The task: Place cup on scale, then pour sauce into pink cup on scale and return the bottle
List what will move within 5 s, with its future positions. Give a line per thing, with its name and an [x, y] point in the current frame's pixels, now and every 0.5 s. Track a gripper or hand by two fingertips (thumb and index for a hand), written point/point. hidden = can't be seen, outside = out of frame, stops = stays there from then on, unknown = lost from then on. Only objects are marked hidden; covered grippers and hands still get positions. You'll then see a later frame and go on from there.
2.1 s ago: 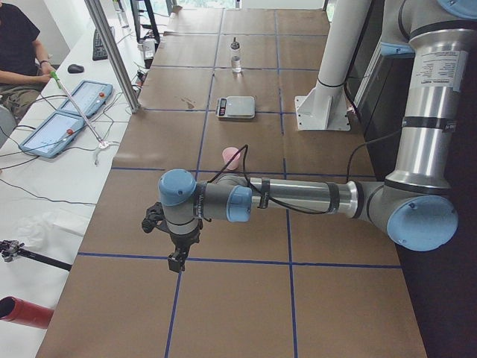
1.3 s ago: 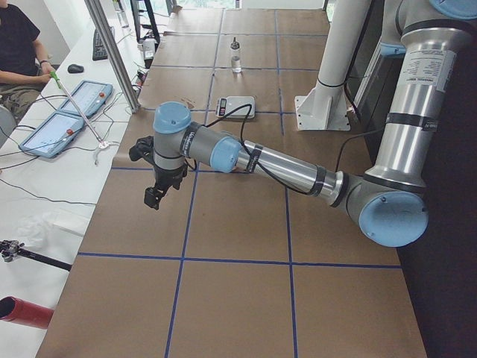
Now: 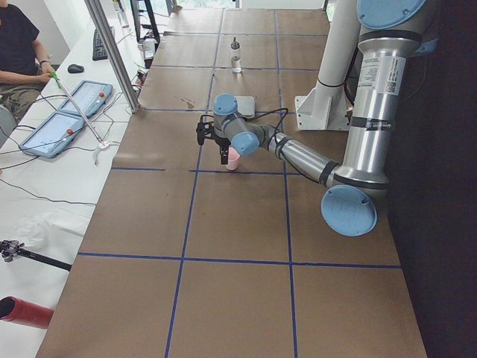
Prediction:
pink cup: [232, 158] [232, 158] [232, 158] [231, 158] [230, 158] [224, 138] [222, 114] [231, 93] [235, 95] [238, 98] [239, 98]
robot's left gripper: [223, 163]/[223, 145] [232, 166]/[230, 149] [231, 170]/[228, 154] [233, 170]/[231, 155] [233, 166]/[232, 159] [229, 152]/[229, 151] [222, 112]/[222, 111] [237, 96]/[236, 95] [239, 98]/[239, 97] [243, 101]/[243, 101] [247, 99]/[243, 93]

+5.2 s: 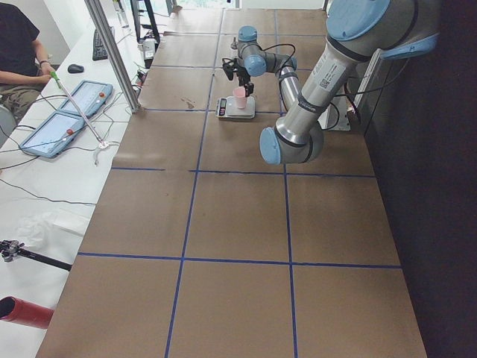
robot's left gripper: [247, 96]/[241, 86] [231, 89]/[226, 75] [207, 97]/[205, 83] [193, 126]/[196, 111] [192, 144]/[196, 129] stops
robot's right gripper: [230, 4]/[232, 0] [239, 17]/[241, 12] [251, 37]/[254, 29] [249, 50]/[252, 42] [242, 56]/[245, 47] [239, 60]/[242, 50] [238, 62]/[242, 53] [238, 63]/[241, 53] [236, 62]/[239, 52] stops

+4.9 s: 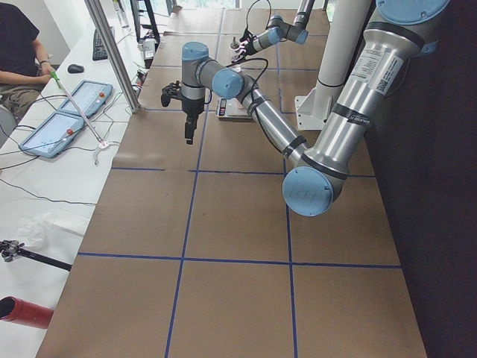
clear glass sauce bottle: [236, 56] [234, 55] [230, 53] [227, 50] [226, 49] [226, 49] [227, 55] [227, 58] [226, 60] stops
robot's left gripper: [190, 144]/[194, 129] [191, 142]/[195, 127] [193, 145]/[197, 131] [187, 166]/[196, 150] [178, 220]/[191, 201] [177, 247]/[191, 226] [178, 254]/[192, 233] stops
robot's right gripper: [233, 62]/[236, 52] [231, 61]/[233, 54] [229, 57]/[229, 49] [225, 57]/[223, 47] [223, 56]/[220, 45] [225, 60]/[222, 48] [227, 63]/[223, 52] [226, 67]/[222, 56] [224, 67]/[221, 57] [222, 62]/[219, 55] [222, 59]/[219, 53]

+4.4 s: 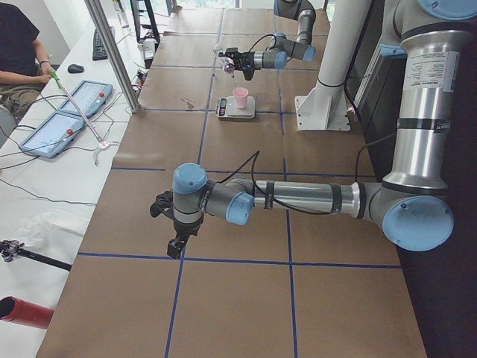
clear glass sauce bottle: [226, 62] [228, 62] [230, 61] [231, 61] [232, 58] [234, 55] [236, 51] stops
robot's left gripper: [178, 255]/[194, 235] [177, 254]/[193, 234] [176, 254]/[192, 234] [176, 253]/[192, 233] [174, 252]/[191, 232] [173, 252]/[190, 231] [171, 249]/[187, 229] [169, 247]/[186, 227] stops
robot's right gripper: [223, 63]/[219, 55] [222, 59]/[219, 53] [225, 59]/[222, 53] [228, 65]/[225, 56] [231, 66]/[227, 55] [234, 63]/[230, 50] [235, 58]/[232, 46] [236, 56]/[234, 46] [238, 57]/[236, 49] stops

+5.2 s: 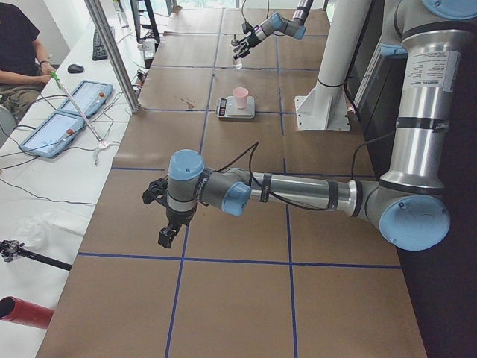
robot's right gripper: [235, 59]/[234, 52] [235, 59]/[235, 53] [236, 60]/[235, 54] [236, 60]/[235, 54] [238, 61]/[237, 53] [247, 57]/[246, 47] [254, 53]/[253, 41] [251, 33]/[249, 21] [237, 15]/[236, 5] [228, 7]/[228, 0] [228, 9]/[228, 3]

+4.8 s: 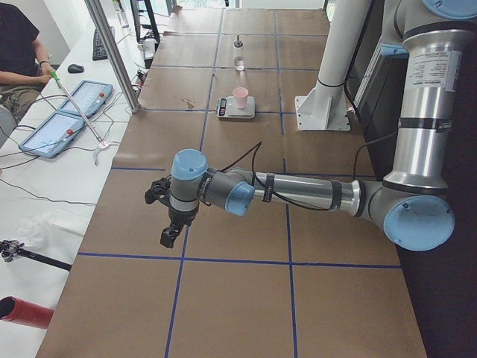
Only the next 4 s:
hand on the right: [48, 73]/[54, 74] [48, 73]/[54, 74] [47, 73]/[54, 74] [46, 75]/[52, 75] [48, 73]/[54, 73] [56, 65]/[62, 65] [51, 62]/[57, 61] [44, 60]/[51, 58] [40, 58]/[48, 55]
robot's left gripper: [170, 245]/[187, 226] [181, 257]/[197, 236] [192, 265]/[206, 241] [189, 267]/[201, 242] [184, 263]/[196, 237] stops

